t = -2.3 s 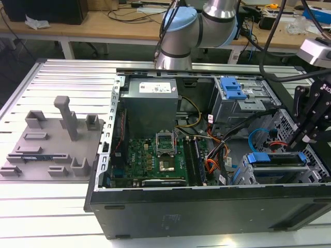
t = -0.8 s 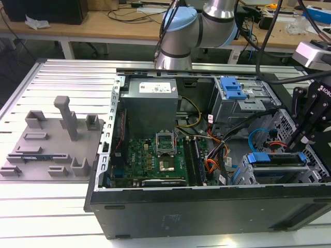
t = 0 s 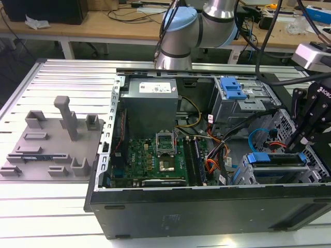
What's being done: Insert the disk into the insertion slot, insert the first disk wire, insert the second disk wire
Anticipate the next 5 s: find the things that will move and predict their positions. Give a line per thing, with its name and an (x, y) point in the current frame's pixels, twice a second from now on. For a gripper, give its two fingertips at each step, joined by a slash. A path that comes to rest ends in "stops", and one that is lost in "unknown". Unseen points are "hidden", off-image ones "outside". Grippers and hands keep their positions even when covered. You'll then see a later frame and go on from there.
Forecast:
gripper: (294, 147)/(296, 150) (294, 147)/(296, 150) (293, 148)/(295, 151) (293, 149)/(295, 151) (293, 149)/(295, 152) (292, 150)/(294, 152) (291, 151)/(293, 154) (291, 152)/(293, 154) (291, 153)/(293, 155) (291, 155)/(293, 157) (291, 152)/(295, 157)

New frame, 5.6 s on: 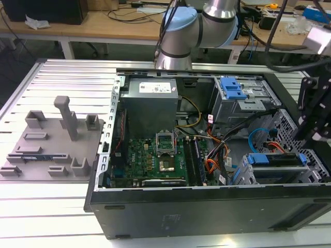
gripper: (301, 138)/(309, 146) (305, 133)/(313, 141) (305, 133)/(313, 141) (305, 133)/(313, 141) (305, 133)/(312, 141) (301, 126)/(308, 134) (298, 123)/(306, 130) (291, 123)/(299, 129) (286, 123)/(293, 128) stops

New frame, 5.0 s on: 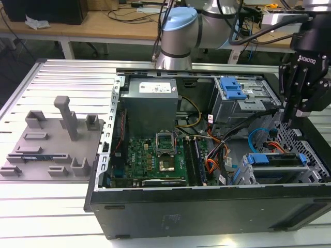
gripper: (287, 122)/(294, 128) (281, 125)/(287, 130) (279, 127)/(286, 132) (276, 128)/(283, 133) (273, 130)/(280, 135) (272, 133)/(278, 138) (274, 135)/(276, 137) (274, 136)/(276, 137) (274, 136)/(276, 137) (271, 134)/(273, 136) (268, 130)/(270, 132)

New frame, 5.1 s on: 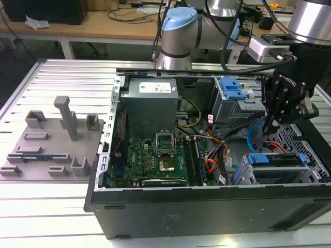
blue SATA data cable: (255, 134) (255, 134) (255, 134) (256, 134) (258, 134) (260, 137) (263, 139) (265, 141) stops
gripper: (268, 130)/(270, 132) (268, 130)/(269, 132) (267, 130)/(268, 132) (268, 130)/(269, 132) (274, 131)/(276, 134) (278, 138)/(279, 140) (281, 142)/(283, 144) (285, 146)/(286, 149) stops

